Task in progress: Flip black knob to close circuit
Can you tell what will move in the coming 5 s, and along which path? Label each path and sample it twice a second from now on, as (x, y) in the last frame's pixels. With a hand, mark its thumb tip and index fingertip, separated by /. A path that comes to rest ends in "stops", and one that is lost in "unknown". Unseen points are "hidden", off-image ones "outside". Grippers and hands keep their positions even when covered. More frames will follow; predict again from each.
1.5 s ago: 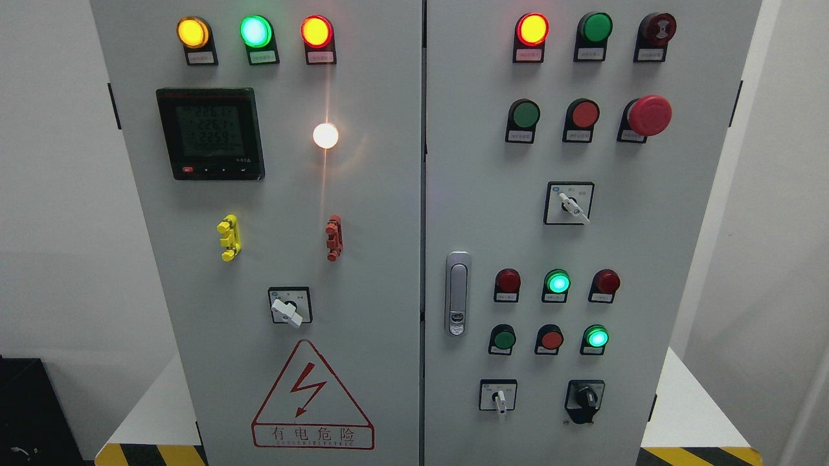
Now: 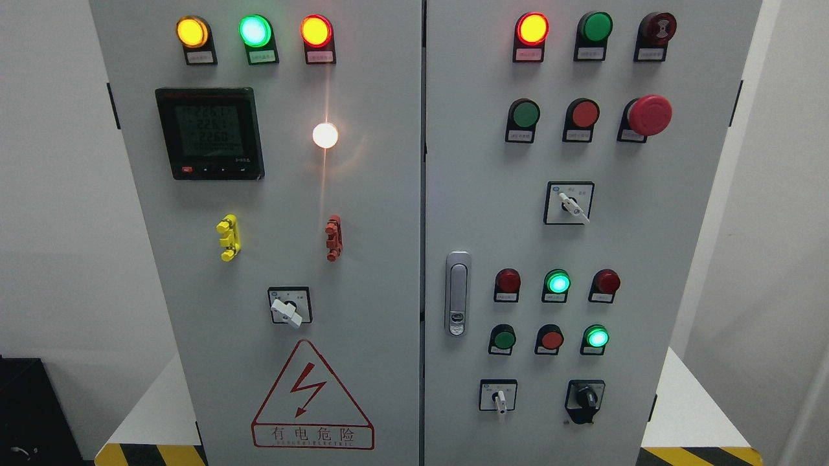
right hand: outside outside outside outside outside (567, 445)/(616, 443) (569, 434)/(619, 434) (571, 423)/(621, 424) (573, 415)/(623, 418) stops

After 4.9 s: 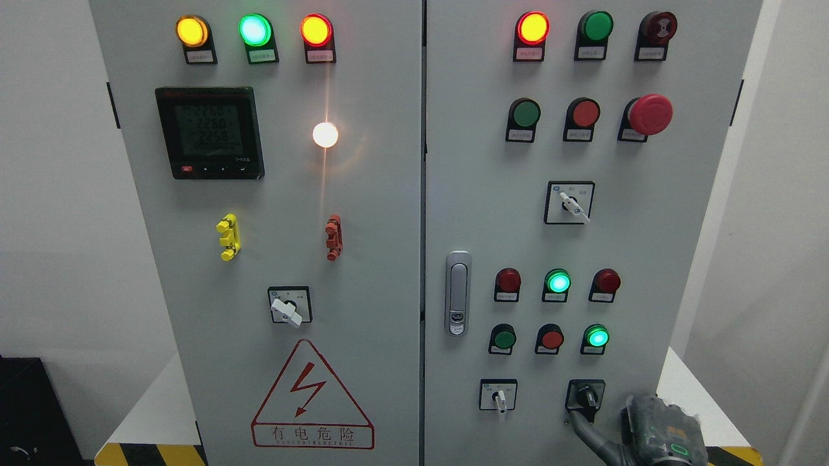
right hand: (574, 413)/(624, 417) (575, 412)/(627, 417) (578, 413)/(630, 417) (584, 416)/(636, 418) (589, 418)/(641, 418) (591, 417)/(643, 418) (593, 417)/(644, 418) (586, 414)/(638, 416) (580, 419)/(631, 425) (575, 438)/(618, 446) outside

